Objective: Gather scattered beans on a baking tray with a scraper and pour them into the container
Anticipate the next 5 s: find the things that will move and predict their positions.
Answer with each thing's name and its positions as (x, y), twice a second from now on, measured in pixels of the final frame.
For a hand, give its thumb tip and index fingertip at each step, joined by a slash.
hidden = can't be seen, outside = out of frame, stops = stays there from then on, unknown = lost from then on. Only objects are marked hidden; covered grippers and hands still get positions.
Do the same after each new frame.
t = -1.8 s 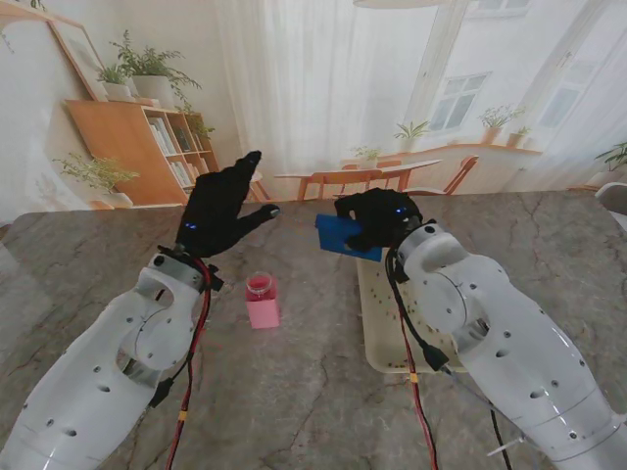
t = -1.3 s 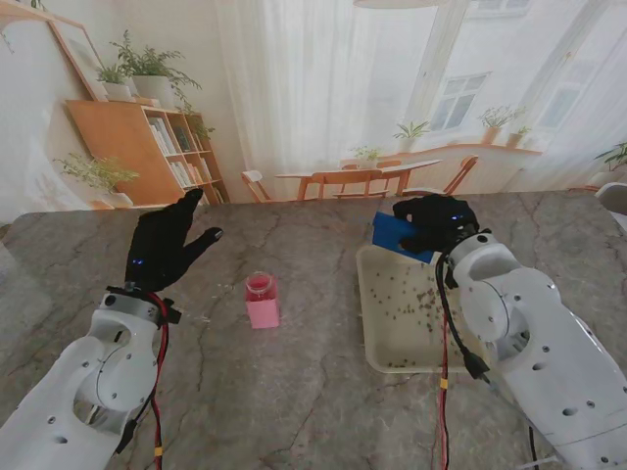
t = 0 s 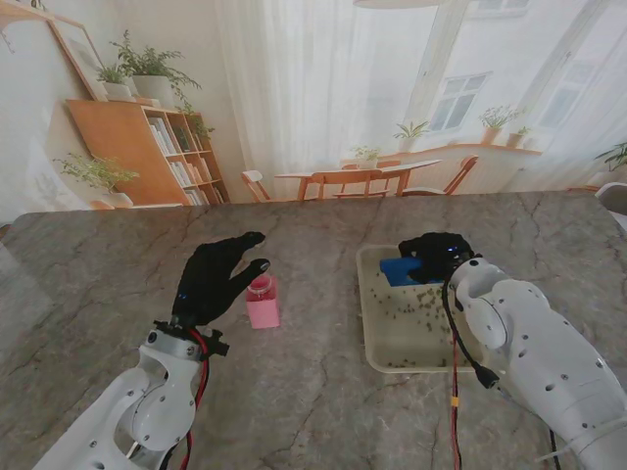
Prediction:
blue plastic scraper: (409, 271) (409, 274) (408, 273) (408, 268) (409, 261) (408, 256) (405, 259) (405, 264) (405, 277) (408, 296) (413, 315)
small green beans: (420, 312) (420, 312) (420, 312) (420, 312) (420, 312) (420, 312) (420, 312) (420, 313) (421, 315) (423, 320) (425, 329)
right robot hand: (409, 274)/(402, 254) (408, 276)/(401, 255) (403, 275)/(397, 254) (402, 269)/(393, 248) (404, 261)/(392, 241) (403, 258)/(390, 238) (402, 264)/(386, 244) (401, 274)/(384, 252) (400, 288)/(384, 265) (402, 306)/(387, 284) (407, 324)/(392, 302)

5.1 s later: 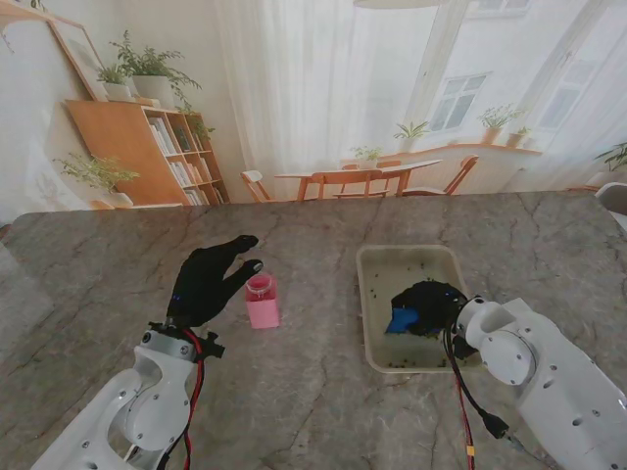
blue plastic scraper: (414, 320) (419, 339) (418, 318) (416, 297) (415, 284) (414, 275) (413, 266) (415, 266) (419, 273) (422, 281) (426, 291)
small green beans: (426, 331) (429, 341) (430, 343) (431, 345) (431, 346) (431, 346) (431, 346) (432, 346) stops
left robot hand: (261, 264)/(257, 240) (260, 264)/(256, 240) (260, 264)/(256, 240) (260, 264)/(256, 240) (263, 266)/(259, 241) (268, 268)/(264, 244) (273, 270)/(270, 246) (275, 271)/(272, 247) (275, 271)/(272, 247) (272, 271)/(268, 247) (266, 270)/(263, 246)
right robot hand: (409, 329)/(394, 306) (411, 345)/(397, 323) (411, 326)/(397, 303) (411, 307)/(398, 284) (411, 295)/(397, 273) (412, 285)/(396, 266) (412, 275)/(394, 259) (415, 275)/(396, 261) (419, 282)/(399, 268) (423, 291)/(403, 276) (428, 302)/(407, 286)

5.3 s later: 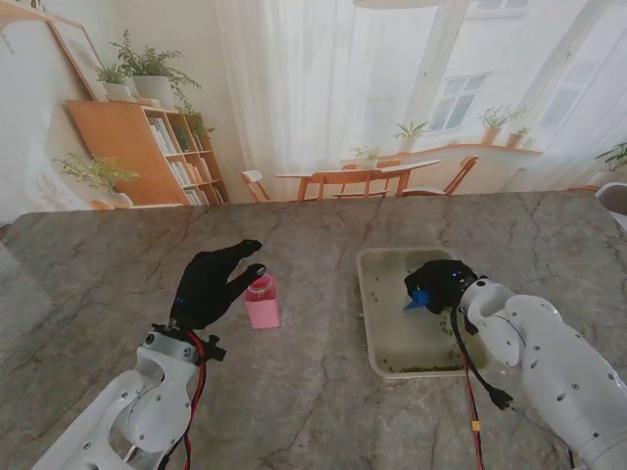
blue plastic scraper: (429, 297) (432, 307) (436, 323) (441, 339) (438, 334) (429, 309) (414, 274) (401, 262) (393, 262) (389, 266) (390, 275)
small green beans: (435, 351) (436, 353) (436, 358) (437, 364) stops
left robot hand: (264, 269)/(261, 245) (259, 267)/(255, 243) (258, 266)/(253, 242) (257, 265)/(252, 242) (255, 265)/(250, 241) (255, 265)/(250, 242) stops
right robot hand: (430, 307)/(409, 291) (433, 317)/(411, 302) (436, 332)/(414, 318) (439, 347)/(417, 334) (437, 343)/(415, 328) (428, 321)/(408, 302) (412, 287)/(393, 266) (397, 272)/(378, 251) (388, 271)/(370, 252) (385, 273)/(366, 257) (388, 285)/(366, 269)

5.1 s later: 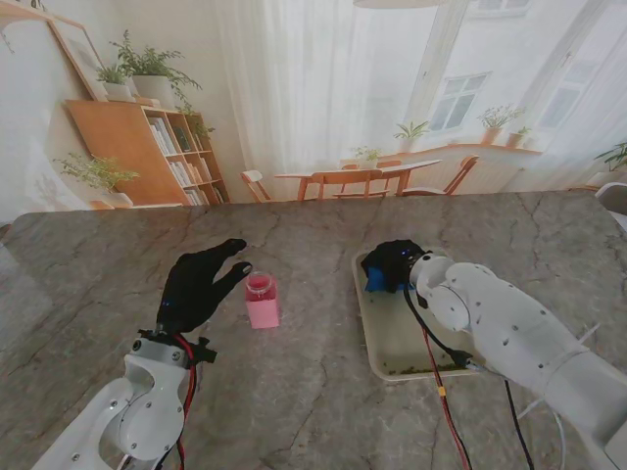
blue plastic scraper: (390, 277) (394, 290) (399, 309) (405, 331) (413, 333) (423, 295) (437, 248) (464, 244) (473, 252) (473, 260) (467, 257)
left robot hand: (250, 266)/(245, 243) (248, 266)/(243, 242) (243, 265)/(237, 242) (239, 265)/(232, 243) (239, 266)/(233, 244) (244, 267)/(238, 245) (250, 268)/(246, 245) (259, 270)/(254, 247) (268, 273)/(263, 249) (277, 275)/(274, 253) (276, 274)/(274, 254)
right robot hand: (388, 287)/(366, 271) (393, 301)/(370, 286) (398, 320)/(374, 306) (405, 342)/(380, 328) (414, 346)/(389, 331) (422, 310)/(401, 291) (437, 260)/(422, 237) (463, 253)/(461, 224) (472, 259)/(476, 231) (470, 265)/(479, 238) (460, 259)/(467, 233)

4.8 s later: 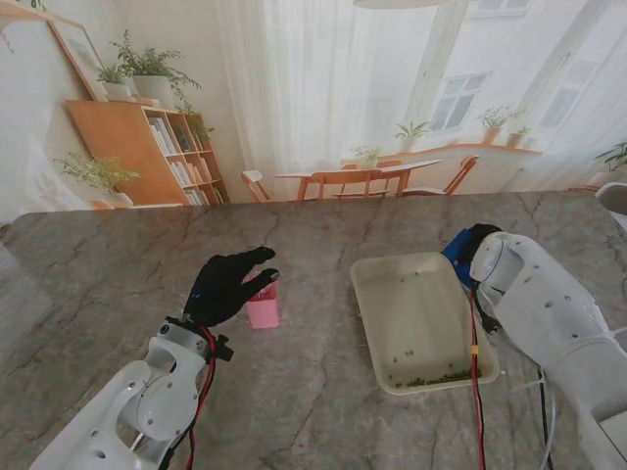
left robot hand: (277, 274)/(274, 253) (275, 275)/(273, 255) (276, 276)/(274, 257) (277, 277)/(275, 258) (274, 275)/(272, 256) (264, 269)/(262, 250) (251, 261)/(249, 241) (252, 262)/(249, 241) stops
right robot hand: (460, 260)/(468, 234) (460, 256)/(466, 231) (458, 254)/(466, 230) (461, 253)/(469, 228) (457, 237)/(467, 211) (450, 244)/(465, 216) (452, 287)/(471, 258) (453, 304)/(474, 283) (449, 307)/(465, 289) (449, 309)/(459, 288) (451, 304)/(460, 284)

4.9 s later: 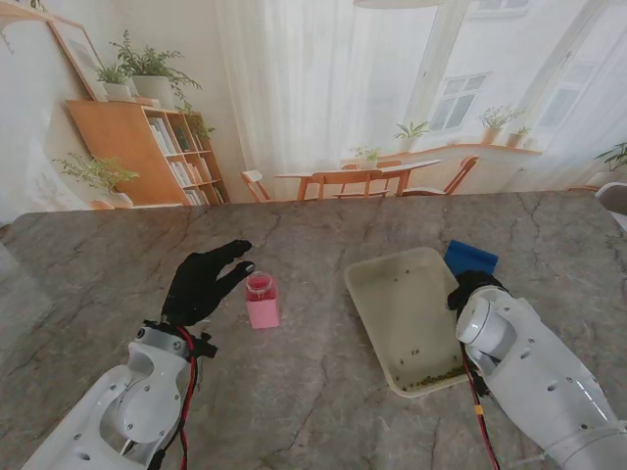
beige baking tray: (418, 320) (422, 315) (414, 309) (414, 301) (411, 285) (395, 251) (373, 212) (347, 184) (321, 175) (294, 170) (266, 165)
small green beans: (445, 375) (445, 372) (415, 365) (407, 356) (401, 342) (384, 309) (366, 273) (349, 250) (329, 243) (308, 239) (287, 235)
left robot hand: (253, 266)/(250, 245) (251, 266)/(247, 246) (249, 266)/(246, 245) (249, 266)/(246, 245) (247, 267)/(244, 246) (238, 269)/(234, 249) (233, 267)/(228, 246) (229, 255)/(225, 235) (233, 251)/(230, 230) (238, 248)/(238, 226) (244, 246)/(246, 223)
right robot hand: (451, 305)/(459, 285) (452, 299)/(460, 281) (448, 302)/(464, 288) (449, 300)/(468, 288) (447, 285)/(468, 271) (433, 249)/(454, 235) (412, 207)/(431, 191) (391, 176)/(407, 159) (367, 164)/(381, 145) (341, 155)/(353, 134) (314, 145)/(326, 123)

